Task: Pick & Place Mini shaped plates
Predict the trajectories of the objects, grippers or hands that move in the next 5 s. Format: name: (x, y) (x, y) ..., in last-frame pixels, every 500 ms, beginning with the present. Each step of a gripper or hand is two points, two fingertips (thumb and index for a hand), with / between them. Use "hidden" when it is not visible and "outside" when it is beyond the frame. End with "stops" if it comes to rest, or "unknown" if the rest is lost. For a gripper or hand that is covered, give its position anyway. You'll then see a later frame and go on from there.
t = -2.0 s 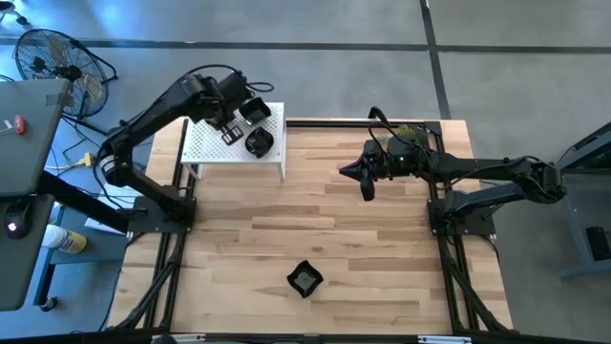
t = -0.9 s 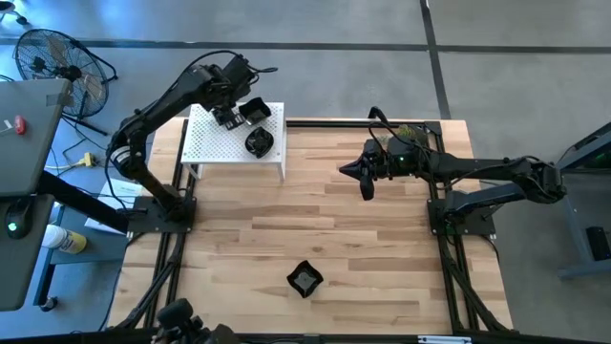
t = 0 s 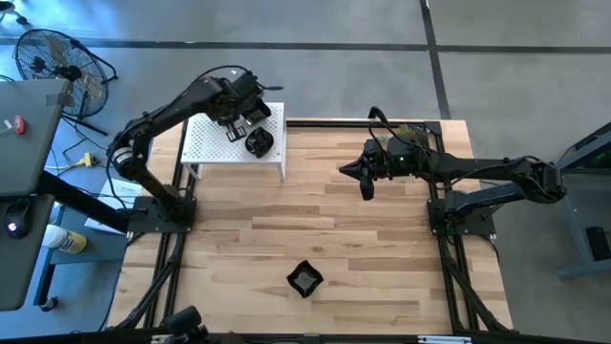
black flared square dish: (305, 279) (305, 279) (305, 279) (305, 279) (305, 279) (305, 279) (305, 279) (305, 279) (306, 280) (306, 270) (295, 235)
passer-by's left hand (as seen in image): outside outside outside outside outside outside outside (381, 17)/(378, 23) (392, 31)/(388, 38) (416, 83)/(408, 89) (434, 118)/(421, 124)
robot's left gripper: (227, 113)/(227, 113) (228, 114)/(228, 114) (226, 108)/(227, 111) (229, 116)/(231, 120) (243, 178)/(243, 178) (274, 234)/(274, 234) (285, 261)/(290, 267) (292, 266)/(298, 272) (297, 269)/(300, 272) (298, 270)/(299, 270) (296, 221)/(296, 221)
robot's right gripper: (339, 170)/(339, 170) (339, 171)/(339, 170) (339, 171)/(339, 170) (339, 171)/(339, 171) (339, 171)/(339, 171) (339, 173)/(339, 172) (340, 179)/(340, 178) (340, 182)/(340, 182) stops

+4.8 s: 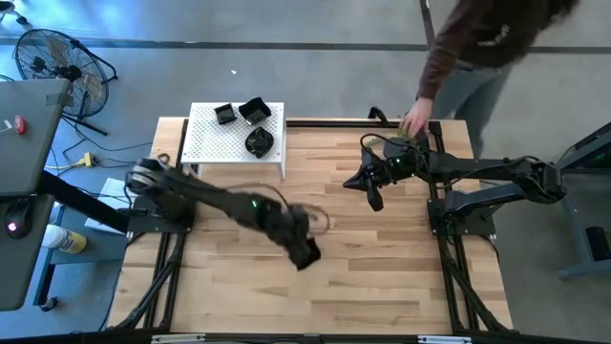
black flared square dish: (304, 253) (283, 207) (271, 190) (265, 192) (259, 195) stops
passer-by's left hand (as seen in image): (426, 132)/(412, 138) (447, 97)/(435, 103) outside outside outside outside outside outside outside outside outside
robot's left gripper: (299, 246)/(300, 246) (284, 180)/(284, 180) (263, 141)/(263, 141) (261, 175)/(261, 175) (253, 195)/(253, 195) (247, 193)/(251, 194) (246, 195)/(251, 198) (254, 202)/(254, 203) (249, 208)/(249, 208) (239, 194)/(239, 194) (239, 198)/(245, 195)
robot's right gripper: (343, 186)/(343, 186) (342, 183)/(341, 182) (340, 176)/(340, 176) (341, 173)/(341, 172) stops

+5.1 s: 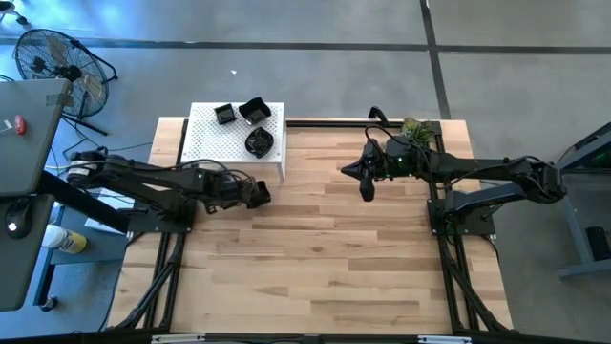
black flared square dish: (256, 195) (256, 195) (256, 195) (265, 200) (274, 189) (263, 134) (254, 98) (254, 91) (252, 97) stops
robot's left gripper: (241, 198)/(247, 196) (245, 202)/(251, 200) (249, 205)/(253, 204) (253, 209)/(253, 209) (270, 207)/(270, 207) (252, 138)/(252, 138) (242, 93)/(242, 93) (242, 95)/(242, 95) (239, 101)/(239, 101) stops

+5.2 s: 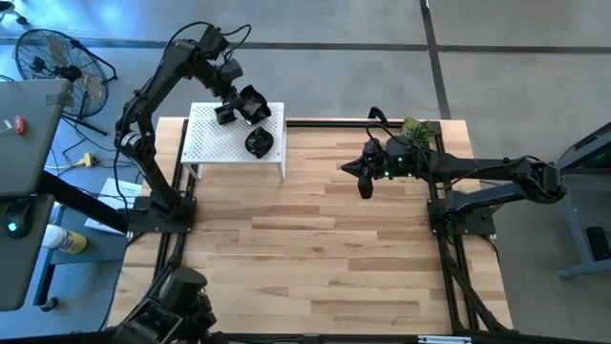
black flared square dish: (251, 101) (252, 104) (252, 106) (252, 106) (251, 104) (251, 103) (250, 104) (250, 110) stops
robot's left gripper: (238, 102)/(238, 102) (239, 99)/(242, 102) (240, 95)/(241, 95) (240, 93)/(243, 98) (244, 97)/(246, 100) (245, 101)/(245, 101) (243, 93)/(243, 93) (243, 104)/(243, 104) (243, 101)/(246, 105) (274, 100)/(274, 100) (312, 132)/(312, 132)
robot's right gripper: (341, 168)/(341, 168) (341, 168)/(341, 168) (341, 168)/(341, 168) (341, 168)/(341, 167) (341, 168)/(341, 167) (341, 168)/(341, 167) (341, 168)/(341, 167) (341, 168)/(341, 167) (341, 168)/(341, 167) (342, 167)/(342, 166) (358, 163)/(358, 163)

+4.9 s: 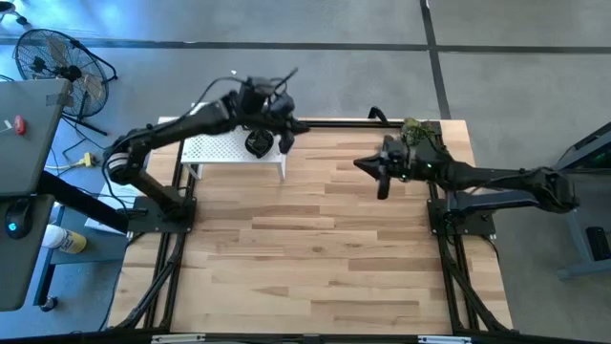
robot's left gripper: (309, 126)/(309, 126) (311, 144)/(311, 145) (313, 162)/(313, 162) (316, 166)/(316, 166) (315, 172)/(315, 172) (283, 171)/(283, 171) (251, 173)/(251, 173) (241, 175)/(241, 175) stops
robot's right gripper: (352, 162)/(352, 162) (379, 161)/(379, 161) (386, 158)/(387, 158) (387, 158)/(387, 158) (393, 163)/(393, 163) (396, 165)/(397, 164) (396, 165)/(397, 165) (395, 165)/(395, 164) stops

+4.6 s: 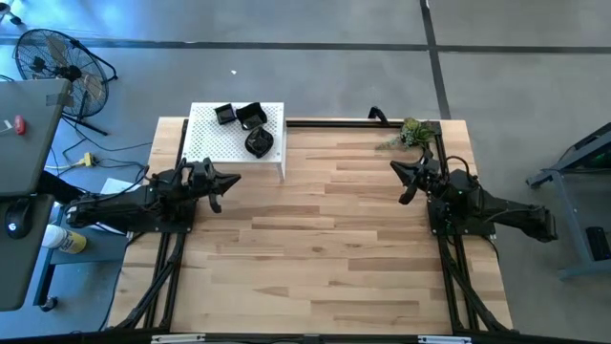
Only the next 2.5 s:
operator's hand: outside outside outside (0, 233)/(14, 213) (0, 225)/(10, 208) (0, 220)/(8, 204)

